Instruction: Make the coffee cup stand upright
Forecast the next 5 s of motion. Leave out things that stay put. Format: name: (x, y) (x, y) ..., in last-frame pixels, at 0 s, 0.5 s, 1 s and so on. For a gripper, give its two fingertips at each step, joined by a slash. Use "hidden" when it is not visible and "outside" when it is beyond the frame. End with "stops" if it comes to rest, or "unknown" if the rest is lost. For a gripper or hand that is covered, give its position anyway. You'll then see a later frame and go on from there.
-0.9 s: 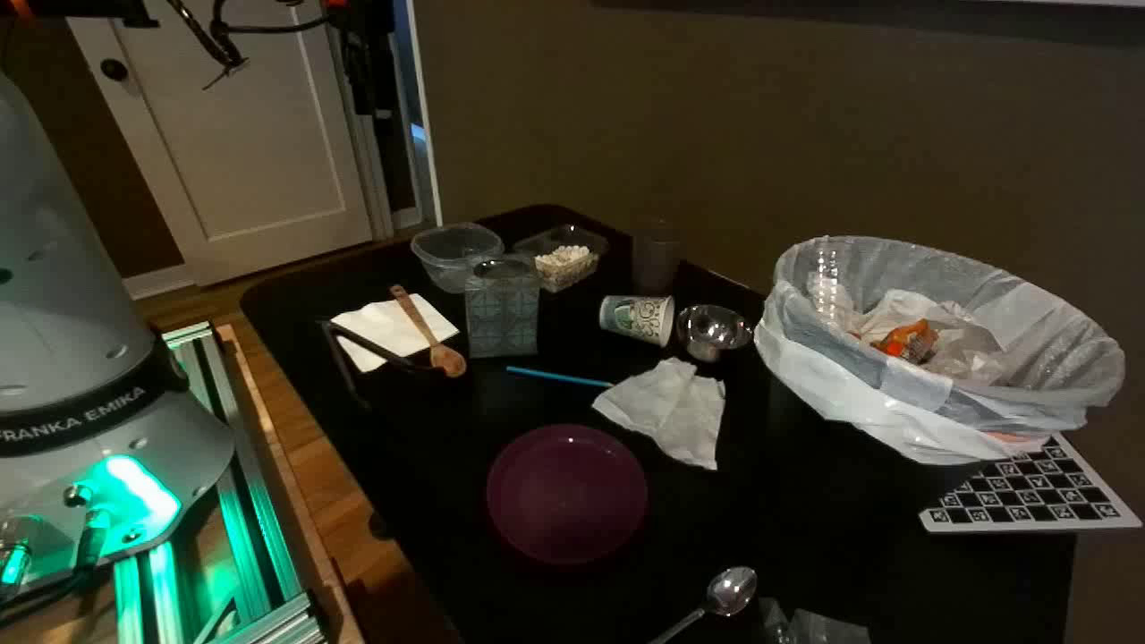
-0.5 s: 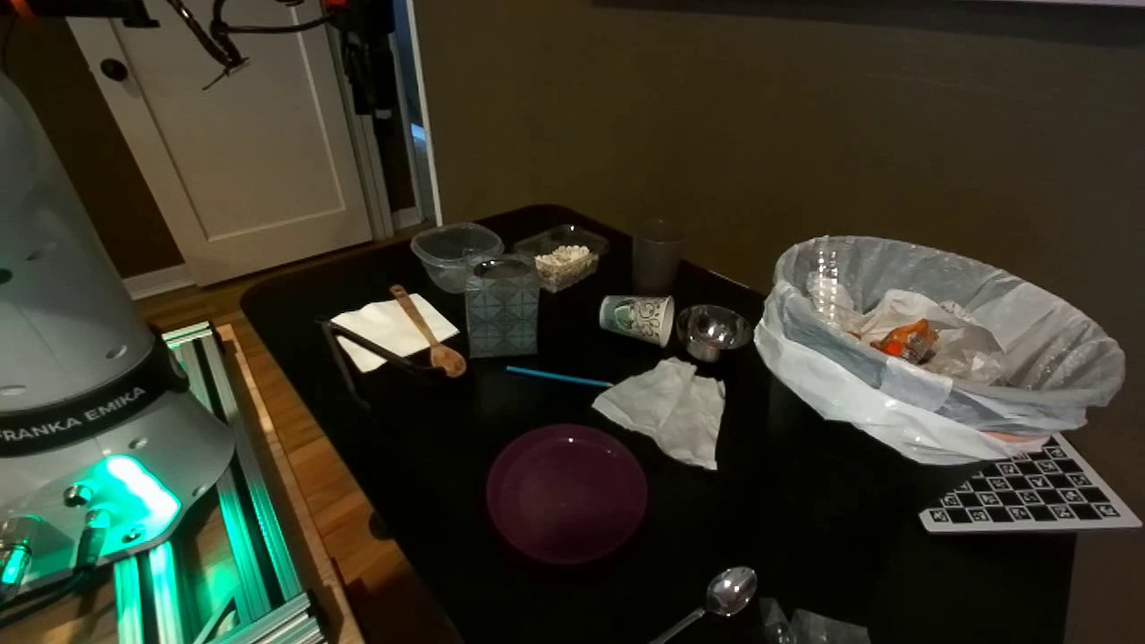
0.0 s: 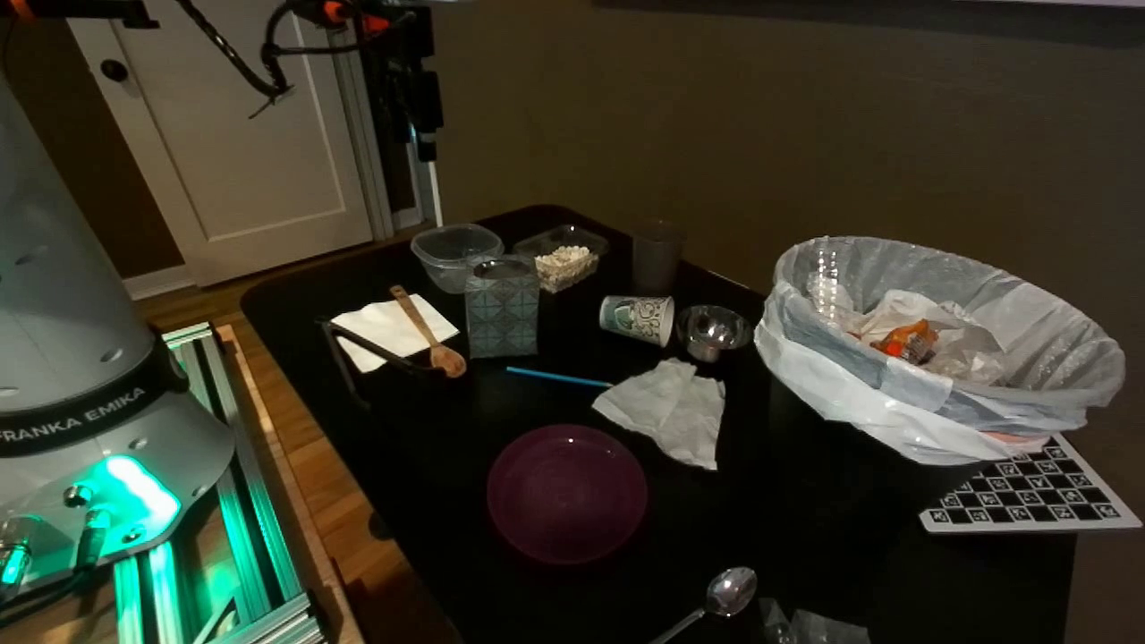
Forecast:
gripper: (429, 159)/(405, 142) (532, 232)/(492, 208) (537, 233)/(497, 209) (553, 243)/(513, 216) (612, 283)/(567, 250) (647, 303)/(600, 273) (645, 305)/(596, 276) (659, 306)/(608, 281) (664, 309)/(615, 289) (666, 310)/(618, 291) (652, 312)/(626, 301)

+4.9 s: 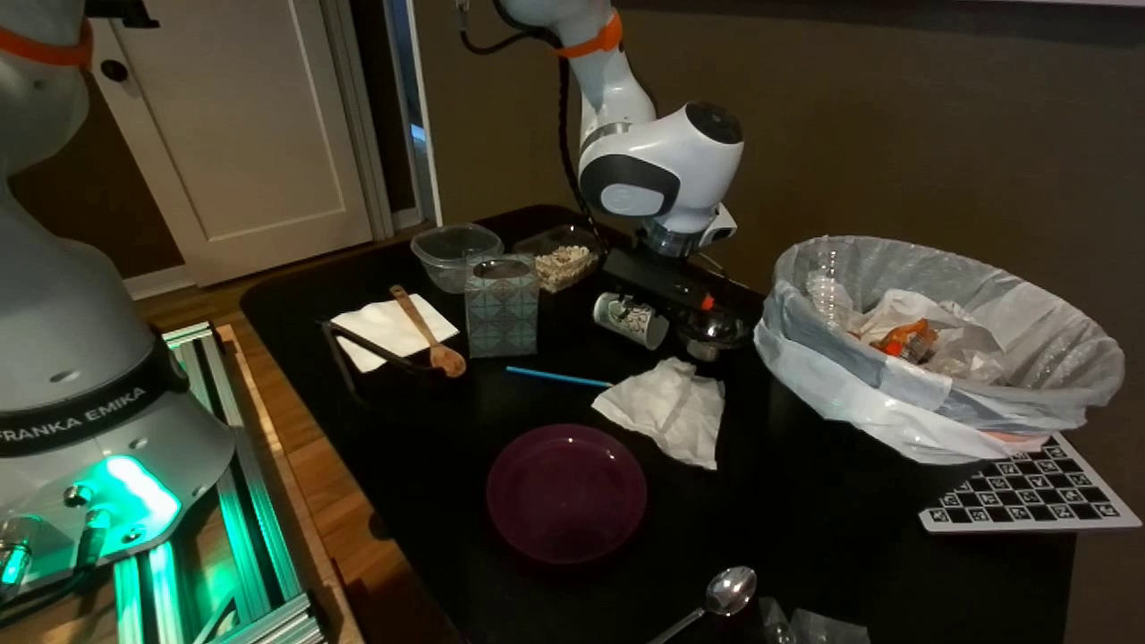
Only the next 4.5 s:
gripper: (657, 313)/(623, 299) (643, 305)/(634, 302) (632, 289)/(629, 288) (621, 290)/(618, 289) (614, 295)/(612, 296) (628, 291)/(609, 295) (637, 263)/(588, 271) (641, 252)/(588, 245) (654, 222)/(604, 202) (675, 189)/(626, 164)

